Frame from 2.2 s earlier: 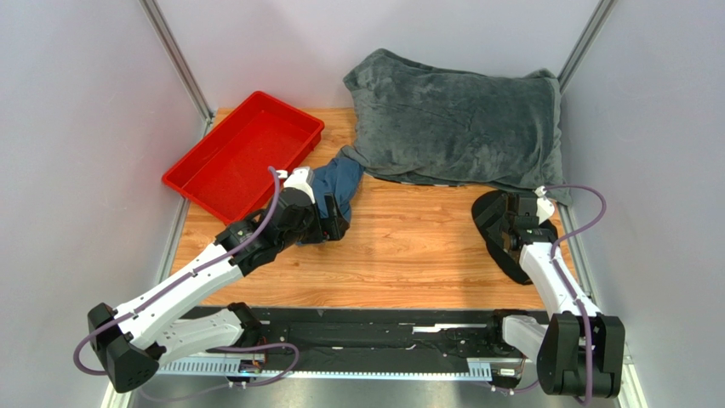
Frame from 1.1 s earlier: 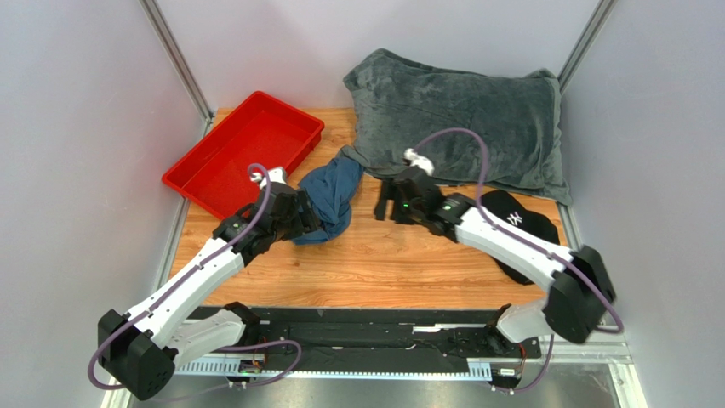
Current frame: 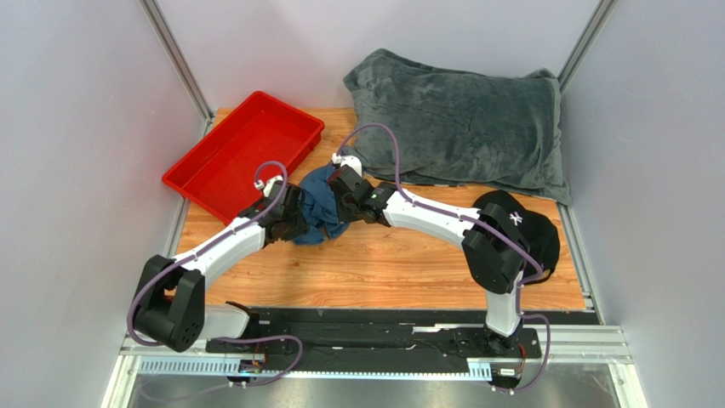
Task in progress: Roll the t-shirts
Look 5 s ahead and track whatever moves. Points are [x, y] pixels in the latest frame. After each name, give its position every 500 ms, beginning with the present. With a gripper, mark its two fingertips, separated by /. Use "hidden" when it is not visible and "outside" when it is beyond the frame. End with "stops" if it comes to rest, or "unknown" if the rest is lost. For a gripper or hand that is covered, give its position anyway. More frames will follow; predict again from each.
blue t-shirt: [324, 202] [334, 202] [352, 206] [364, 198] [373, 208] [373, 174] [395, 178] [416, 216] stops
robot's left gripper: [299, 230]/[305, 227] [269, 191]/[269, 191] [221, 159]/[221, 159] [251, 168]/[251, 168] [225, 173]/[225, 173] [268, 145]/[268, 145] [264, 165]/[270, 164] [294, 227]/[306, 222] [320, 184]/[333, 180] [325, 189]/[337, 185] [328, 192]/[338, 189]
robot's right gripper: [344, 212]/[344, 212] [385, 166]/[385, 166] [459, 122]/[459, 122] [468, 123]/[468, 123] [486, 101]/[486, 101] [452, 117]/[452, 117] [488, 64]/[488, 64] [438, 156]/[459, 161] [440, 156]/[462, 160] [438, 141]/[458, 144] [438, 140]/[456, 142]

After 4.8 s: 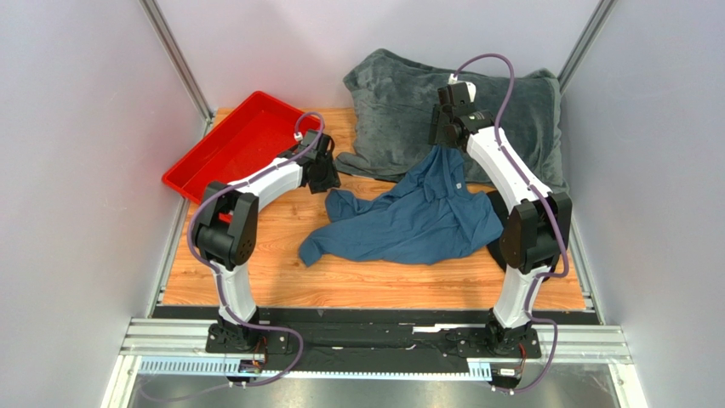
blue t-shirt: [413, 219] [413, 219] [413, 219] [410, 215] [396, 184] [358, 193] [359, 222] [376, 225] [379, 214] [381, 194] [381, 191]
robot's left gripper: [327, 189]/[338, 185] [330, 191]/[337, 188] [333, 189]/[333, 189] [324, 186]/[324, 186] [274, 151]/[274, 151] [197, 158]/[197, 158] [183, 184]/[183, 184] [172, 174]/[172, 174] [288, 119]/[288, 119] [286, 114]/[286, 114] [282, 107]/[288, 105]
robot's right gripper: [438, 140]/[458, 142] [439, 140]/[455, 142] [442, 136]/[450, 137] [451, 132]/[451, 132] [495, 101]/[495, 101] [525, 116]/[525, 116] [540, 140]/[540, 140] [532, 135]/[532, 135] [448, 103]/[448, 103] [458, 96]/[458, 96] [455, 90]/[461, 95]

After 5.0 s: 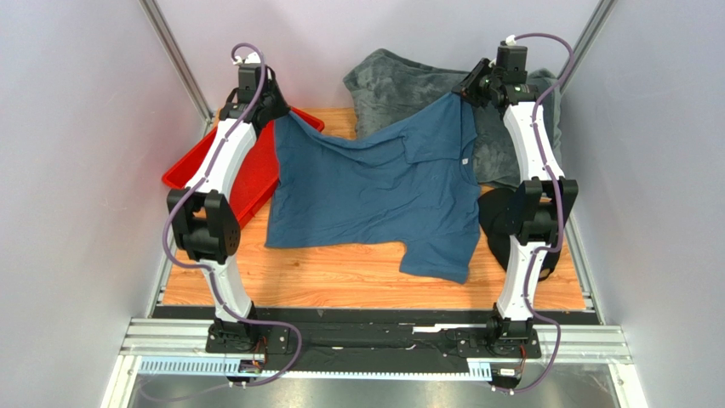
blue t-shirt: [381, 191] [383, 192] [383, 192] [383, 192] [383, 192] [383, 192] [383, 193] [383, 193] [380, 198] [376, 208] [377, 206]
robot's left gripper: [282, 106]/[286, 105] [272, 122]/[286, 115] [273, 216]/[278, 212] [265, 244]/[270, 239] [266, 251]/[271, 245] [265, 248]/[270, 242] [265, 250]/[270, 244] [266, 245]/[267, 244] [254, 244]/[254, 244] [248, 250]/[248, 250] [224, 196]/[224, 196]
robot's right gripper: [457, 89]/[461, 93] [460, 98]/[474, 110] [459, 189]/[474, 199] [467, 225]/[483, 237] [469, 239]/[484, 252] [467, 245]/[481, 258] [465, 253]/[478, 267] [465, 264]/[465, 265] [467, 261]/[467, 261] [476, 264]/[476, 264] [507, 193]/[507, 193]

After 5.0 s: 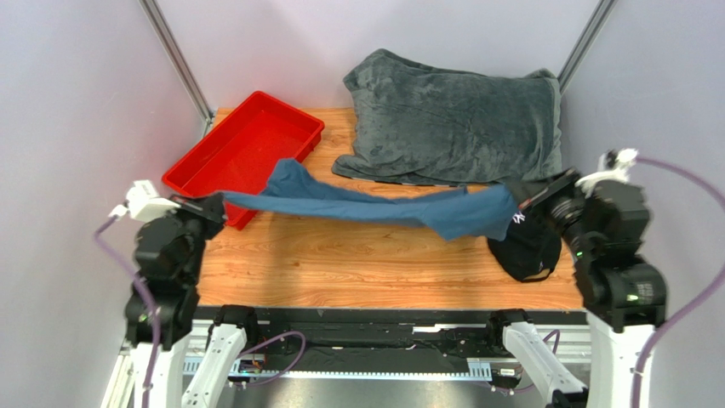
blue t-shirt: [377, 206] [377, 222] [381, 206] [395, 164] [383, 169] [376, 215] [374, 239] stops
robot's left gripper: [219, 191]/[219, 191] [129, 166]/[129, 166] [215, 46]/[215, 46] outside [259, 200]/[259, 200] [247, 251]/[247, 251] [240, 253]/[240, 253] [253, 249]/[253, 249] [252, 248]/[252, 248] stops
robot's right gripper: [512, 182]/[512, 182] [641, 125]/[641, 125] [536, 8]/[536, 8] outside [488, 203]/[488, 203] [486, 281]/[486, 281] [496, 277]/[496, 277] [471, 254]/[471, 254] [464, 233]/[464, 233] [466, 215]/[466, 215] [468, 217]/[468, 217]

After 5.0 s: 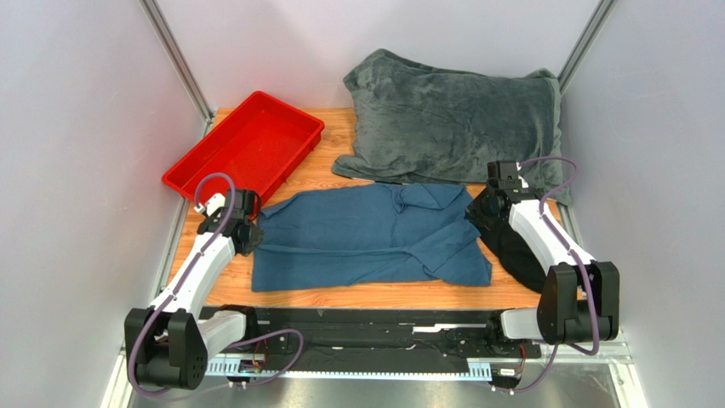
blue t-shirt: [373, 237] [373, 237] [373, 237] [373, 237] [373, 237] [373, 237] [374, 236] [375, 234] [375, 234] [375, 230] [377, 215]
robot's left gripper: [253, 243]/[253, 243] [256, 248]/[256, 248] [250, 224]/[263, 211] [283, 200]/[297, 196] [285, 199]/[300, 196] [289, 200]/[295, 200] [292, 200]/[292, 200] [291, 192]/[297, 192] [293, 196]/[303, 195] [300, 197]/[300, 197] [296, 178]/[296, 178]
robot's right gripper: [468, 217]/[468, 217] [464, 228]/[464, 228] [449, 196]/[464, 206] [427, 169]/[443, 176] [428, 174]/[444, 179] [448, 187]/[464, 193] [458, 186]/[462, 188] [468, 185]/[468, 185] [470, 183]/[470, 183] [478, 178]/[478, 178] [487, 166]/[487, 166]

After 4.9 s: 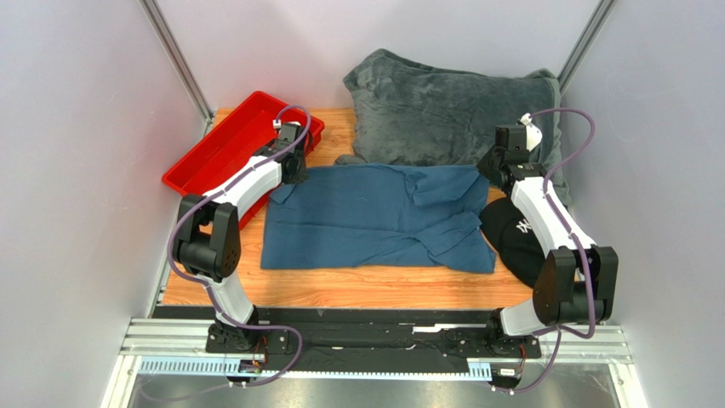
blue t-shirt: [377, 217] [378, 206] [383, 201] [383, 201] [383, 201] [386, 204] [386, 205] [385, 206] [385, 207] [380, 211] [378, 220]
robot's left gripper: [295, 179]/[295, 179] [299, 157]/[299, 157] [296, 151]/[312, 150] [299, 192]/[299, 192] [298, 214]/[298, 214] [286, 230]/[286, 230] [273, 228]/[280, 220] [273, 240]/[281, 230] [275, 240]/[275, 240] [268, 250]/[268, 250] [258, 257]/[258, 257]
robot's right gripper: [485, 166]/[485, 166] [486, 160]/[486, 160] [480, 147]/[497, 158] [466, 209]/[472, 214] [470, 240]/[471, 241] [485, 251]/[485, 251] [491, 255]/[492, 255] [485, 249]/[493, 259] [478, 254]/[489, 268] [480, 261]/[484, 267] [487, 263]/[487, 263]

